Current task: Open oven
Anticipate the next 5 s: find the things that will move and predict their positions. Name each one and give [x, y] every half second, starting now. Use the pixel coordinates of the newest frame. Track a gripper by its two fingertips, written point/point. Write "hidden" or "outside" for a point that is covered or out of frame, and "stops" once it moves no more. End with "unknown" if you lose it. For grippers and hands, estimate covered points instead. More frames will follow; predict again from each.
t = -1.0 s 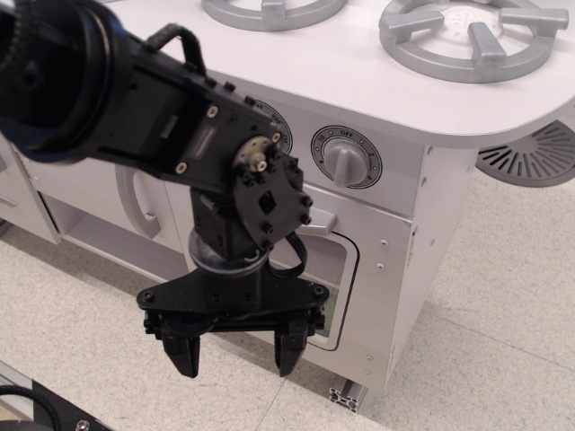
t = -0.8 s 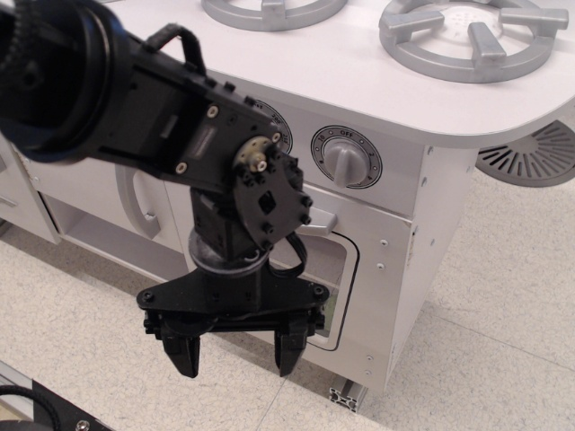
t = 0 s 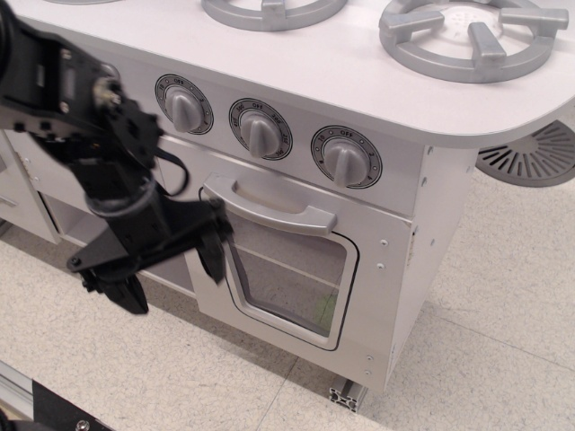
white oven door with window: [287, 262] [287, 262] [287, 262] [286, 264] [283, 270] [266, 300] [262, 318] [262, 318] [262, 320] [283, 357] [323, 382]
black robot gripper: [143, 313]/[219, 283] [180, 254]/[237, 211] [201, 237]/[251, 192] [203, 242]/[249, 196] [195, 251]/[244, 208] [158, 284]/[222, 248] [116, 226]/[195, 202] [148, 230]/[218, 210] [140, 266]/[215, 247] [181, 332]/[252, 299] [229, 401]/[288, 342]

